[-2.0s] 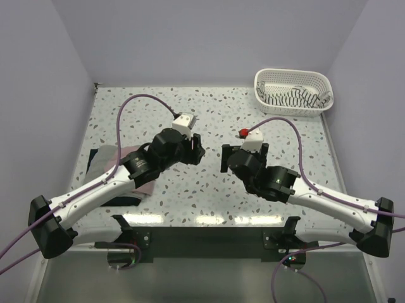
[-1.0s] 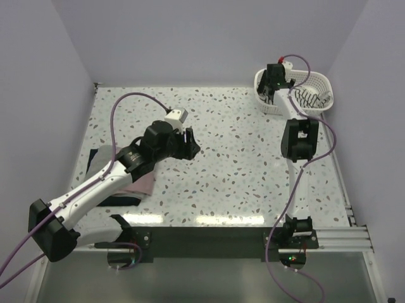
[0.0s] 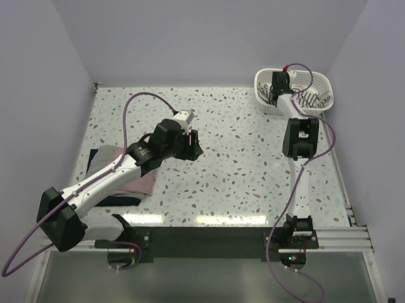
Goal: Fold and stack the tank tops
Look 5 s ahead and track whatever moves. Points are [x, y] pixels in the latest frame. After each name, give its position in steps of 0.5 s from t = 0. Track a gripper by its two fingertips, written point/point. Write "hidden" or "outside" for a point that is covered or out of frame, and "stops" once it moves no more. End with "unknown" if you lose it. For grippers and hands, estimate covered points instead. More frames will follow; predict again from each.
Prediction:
black-and-white striped tank top: [294, 98] [291, 93] [274, 75] [238, 91] [222, 161] [218, 177] [218, 177] [218, 177] [219, 177] [220, 176] [223, 176]
robot's left gripper: [190, 149]/[201, 151] [191, 146]/[202, 149] [185, 141]/[197, 143] [172, 132]/[186, 133] [175, 153]/[187, 152] [178, 169]/[188, 168] [173, 164]/[183, 162] [174, 164]/[183, 162] [175, 165]/[184, 163] [185, 178]/[192, 177] [197, 193]/[204, 195]
robot's right gripper: [278, 99]/[279, 100] [283, 86]/[283, 86] [296, 29]/[296, 29] [263, 38]/[272, 39] [238, 136]/[255, 137] [209, 177]/[218, 175] [204, 175]/[213, 173] [207, 175]/[215, 173] [214, 172]/[214, 172] [237, 160]/[237, 160] [265, 163]/[265, 163]

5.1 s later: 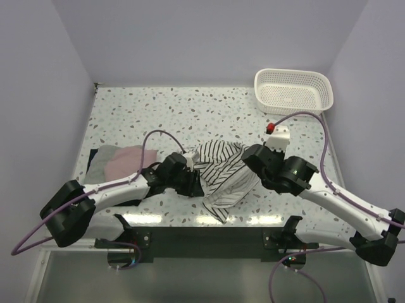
black-and-white striped tank top: [223, 176] [237, 170] [232, 144] [223, 128] [229, 139] [231, 140] [232, 140] [229, 137] [224, 137] [223, 143] [223, 143]
robot's left gripper: [196, 192]/[204, 194] [201, 162]/[210, 160] [207, 128]/[207, 128] [193, 89]/[196, 88] [180, 140]/[188, 138] [198, 160]/[204, 158] [206, 159]/[210, 158] [206, 155]/[206, 155] [179, 147]/[180, 147] [176, 168]/[181, 167] [179, 165]/[185, 164]
robot's right gripper: [265, 159]/[265, 159] [273, 146]/[273, 146] [272, 138]/[272, 138] [272, 156]/[272, 156] [283, 158]/[283, 158] [287, 157]/[287, 157] [289, 159]/[289, 159] [289, 158]/[289, 158] [280, 160]/[280, 160] [275, 170]/[275, 170] [275, 170]/[275, 170]

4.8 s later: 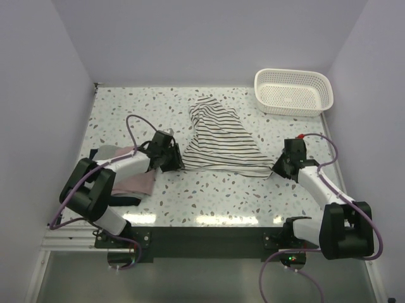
black-and-white striped tank top: [223, 143] [224, 140] [227, 129] [228, 110] [225, 143] [211, 81] [214, 102] [219, 145] [220, 147] stops
robot's left gripper: [176, 168]/[184, 166] [182, 164]/[182, 164] [175, 115]/[175, 115] [120, 50]/[120, 50] [169, 58]/[169, 58] [164, 23]/[164, 23] [170, 141]/[170, 141] [174, 185]/[177, 184] [173, 167]/[179, 166] [179, 168]/[184, 167] [177, 169]/[183, 167]
robot's right gripper: [275, 170]/[275, 170] [275, 170]/[275, 170] [287, 129]/[287, 129] [354, 85]/[354, 85] [286, 67]/[286, 67] [280, 36]/[280, 36] [265, 150]/[265, 150] [268, 179]/[273, 182] [265, 171]/[271, 175] [264, 186]/[269, 189] [272, 180]/[278, 184]

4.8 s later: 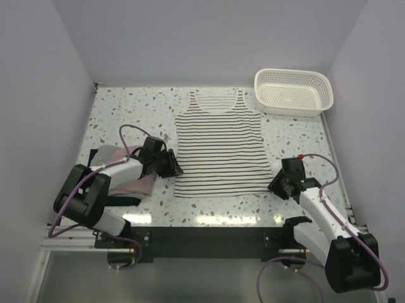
black-and-white striped tank top: [221, 148] [221, 148] [221, 148] [221, 148] [221, 148] [224, 149] [227, 150] [227, 150] [225, 150] [205, 155] [204, 155]
robot's left gripper: [178, 174]/[182, 172] [171, 127]/[177, 124] [174, 124]/[179, 122] [173, 121]/[178, 119] [173, 121]/[178, 119] [170, 129]/[176, 126] [170, 132]/[176, 129] [171, 127]/[176, 125] [174, 125]/[175, 125] [155, 127]/[155, 127] [157, 118]/[157, 118]
robot's right gripper: [269, 187]/[274, 191] [225, 172]/[232, 172] [177, 178]/[182, 177] [170, 189]/[175, 187] [173, 195]/[176, 193] [186, 200]/[186, 200] [191, 202]/[191, 202] [190, 201]/[190, 201] [189, 200]/[189, 200] [164, 208]/[164, 208] [172, 201]/[172, 201]

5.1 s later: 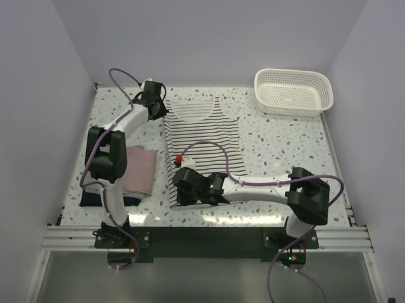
black-and-white striped tank top: [205, 155] [209, 156] [212, 157] [213, 157] [214, 158] [214, 158] [212, 158] [202, 161] stops
robot's left gripper: [163, 114]/[163, 114] [178, 116]/[178, 116] [186, 121]/[187, 121] [189, 123]/[189, 123] [191, 126]/[197, 124] [194, 116]/[198, 115] [198, 132]/[201, 131] [198, 132]/[202, 132] [198, 127]/[204, 127] [207, 153]/[213, 154] [220, 191]/[226, 194]
robot's right gripper: [178, 200]/[178, 200] [193, 203]/[193, 203] [200, 207]/[200, 207] [201, 207]/[201, 207] [201, 208]/[208, 207] [223, 177]/[231, 178] [232, 185]/[239, 186] [208, 201]/[216, 200] [221, 175]/[233, 177] [240, 139]/[246, 141] [239, 136]/[242, 138]

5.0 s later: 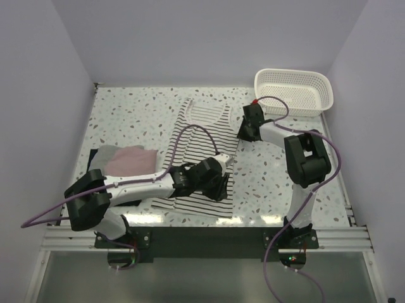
black-and-white striped tank top: [199, 162] [199, 162] [199, 162] [201, 162] [206, 164] [206, 164] [206, 164] [206, 164] [208, 164] [204, 163] [201, 163]
robot's left gripper: [221, 193]/[226, 196] [226, 211]/[232, 216] [228, 212]/[234, 217] [233, 214]/[233, 214] [237, 212]/[237, 212] [229, 211]/[229, 211] [229, 211]/[229, 211] [230, 212]/[230, 212] [232, 212]/[232, 212] [211, 208]/[211, 208] [199, 210]/[199, 210]
robot's right gripper: [239, 136]/[242, 137] [241, 136]/[241, 136] [242, 136]/[242, 136] [244, 135]/[244, 135] [249, 128]/[249, 128] [245, 127]/[248, 128] [242, 135]/[246, 136] [244, 136]/[244, 136] [247, 132]/[247, 132] [233, 125]/[233, 125] [218, 126]/[218, 126]

